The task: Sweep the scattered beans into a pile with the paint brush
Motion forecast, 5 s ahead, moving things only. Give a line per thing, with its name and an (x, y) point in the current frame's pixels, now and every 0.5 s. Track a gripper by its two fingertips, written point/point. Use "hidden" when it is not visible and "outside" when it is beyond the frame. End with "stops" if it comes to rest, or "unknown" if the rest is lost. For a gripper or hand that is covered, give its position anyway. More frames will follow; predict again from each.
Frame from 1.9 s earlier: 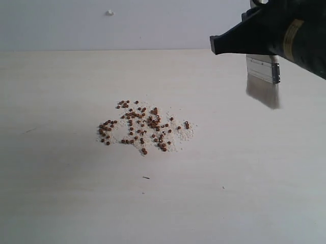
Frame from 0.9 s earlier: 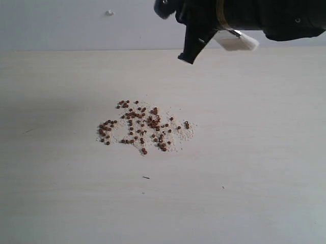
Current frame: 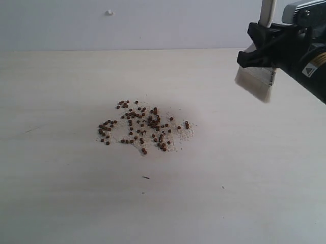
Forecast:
paint brush with pale handle: (261, 53) (236, 69) (211, 85) (195, 93) (189, 83) (190, 63) (220, 60) (233, 78) (217, 88) (195, 97) (182, 102)
robot's right gripper: (249, 27)/(255, 26) (212, 54)/(218, 50) (198, 70)/(203, 67) (180, 83)/(185, 80) (171, 79)/(177, 77) (177, 46)/(183, 45) (209, 42)/(216, 39) (223, 62)/(230, 59) (216, 69)/(223, 66) (202, 83)/(208, 79) (157, 80)/(163, 77)

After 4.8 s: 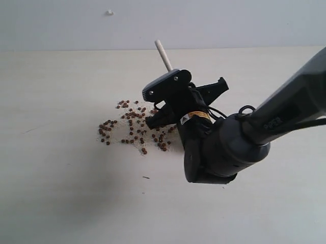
paint brush with pale handle: (181, 102) (183, 103) (185, 104) (187, 106) (170, 96) (171, 72) (180, 59) (186, 59) (166, 82) (159, 68) (149, 59)
robot's right gripper: (173, 85)/(179, 81) (171, 62)/(178, 60) (203, 77)/(210, 75) (187, 96)/(193, 94) (162, 88)/(168, 87) (173, 56)/(180, 55) (168, 27)/(176, 24) (170, 44)/(175, 40) (147, 79)/(151, 75) (144, 63)/(149, 59) (132, 31)/(136, 26)

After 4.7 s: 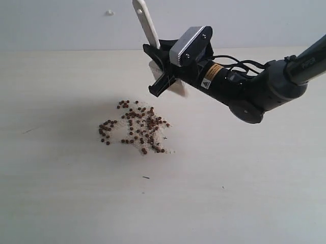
paint brush with pale handle: (160, 55) (141, 61) (132, 64) (136, 68) (136, 78) (130, 78) (124, 78) (117, 78) (111, 78) (106, 86) (105, 97)
robot's right gripper: (144, 47)/(149, 42) (117, 40)/(120, 35) (109, 61)/(111, 56) (116, 65)/(118, 60) (120, 87)/(120, 82) (115, 96)/(115, 92) (94, 88)/(93, 82) (45, 95)/(44, 88) (79, 73)/(80, 67) (87, 86)/(88, 80) (87, 104)/(86, 100)

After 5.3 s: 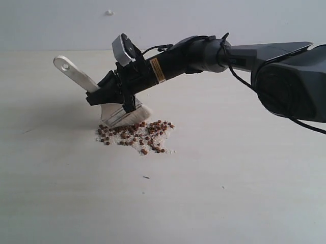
paint brush with pale handle: (108, 99) (74, 51) (102, 36) (97, 47) (69, 73) (64, 96) (90, 98) (102, 94) (73, 96) (90, 103) (97, 97)
brown beans with white crumbs: (137, 135) (137, 135) (137, 135) hidden hidden (137, 135) (138, 135) (143, 135) stops
robot's right gripper: (87, 100)/(87, 96) (48, 46)/(48, 41) (53, 8)/(59, 5) (97, 41)/(105, 39) (63, 62)/(72, 60) (55, 84)/(63, 83) (88, 82)/(95, 81) (109, 83)/(116, 83) (64, 82)/(71, 81) (100, 96)/(106, 93) (74, 73)/(81, 71)

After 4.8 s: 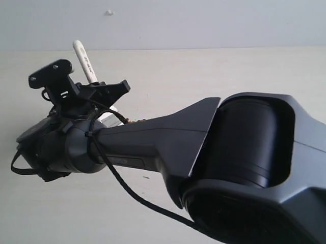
paint brush with pale handle: (101, 99) (91, 93) (95, 88) (100, 90) (85, 113) (72, 108) (61, 61) (89, 84) (117, 108) (140, 128) (136, 126)
robot's right gripper: (99, 88)/(105, 86) (50, 73)/(58, 71) (93, 81)/(99, 79) (89, 72)/(95, 70) (53, 100)/(59, 95) (76, 112)/(81, 107) (39, 56)/(45, 51) (46, 18)/(54, 11) (61, 112)/(63, 102) (119, 126)/(120, 120) (115, 125)/(116, 121)

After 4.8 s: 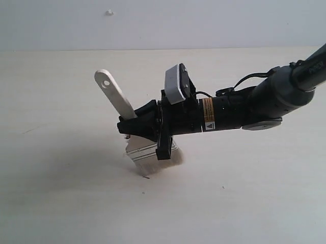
paint brush with pale handle: (140, 130) (133, 122) (132, 121) (135, 127) (141, 130) (144, 128) (142, 121) (130, 105) (130, 85) (154, 65) (209, 49)
robot's right gripper: (117, 127)/(119, 122) (110, 118)/(112, 113) (106, 111)/(107, 107) (113, 123)/(112, 118) (119, 137)/(118, 132) (126, 133)/(125, 128) (123, 122)/(122, 116) (112, 104)/(111, 99) (83, 72)/(84, 68) (119, 60)/(122, 56) (182, 27)/(189, 25)

